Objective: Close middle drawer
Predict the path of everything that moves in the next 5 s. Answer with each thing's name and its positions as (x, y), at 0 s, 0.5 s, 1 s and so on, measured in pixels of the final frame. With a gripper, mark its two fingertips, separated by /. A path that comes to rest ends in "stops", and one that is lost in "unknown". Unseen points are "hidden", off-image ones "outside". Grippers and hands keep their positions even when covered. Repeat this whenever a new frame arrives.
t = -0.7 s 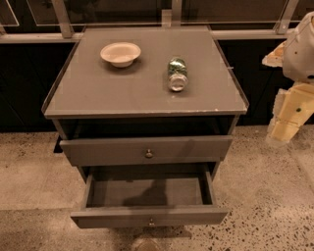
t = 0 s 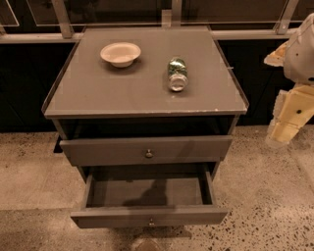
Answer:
robot gripper: (265, 61)/(273, 145) (256, 95)/(260, 167) (247, 130)/(247, 190) (238, 159)/(237, 200) (235, 169)/(236, 187) (234, 179)/(235, 184) (234, 192)/(235, 198) (233, 209)/(234, 215) (228, 226)/(228, 231) (222, 231)/(222, 236) (216, 225)/(217, 229)

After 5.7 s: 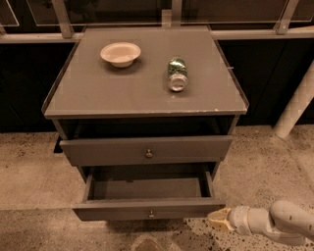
grey wooden drawer with knob: (149, 194) (149, 193) (149, 190) (149, 188) (149, 185) (149, 183) (149, 179) stops
robot gripper: (208, 216)/(209, 220) (206, 215)/(207, 219) (204, 212)/(205, 216) (201, 207)/(202, 211) (200, 200)/(201, 203) (200, 193)/(201, 196) (202, 184)/(202, 187) (202, 180)/(202, 184) (206, 181)/(205, 185) (213, 183)/(210, 190) (220, 186)/(215, 194)

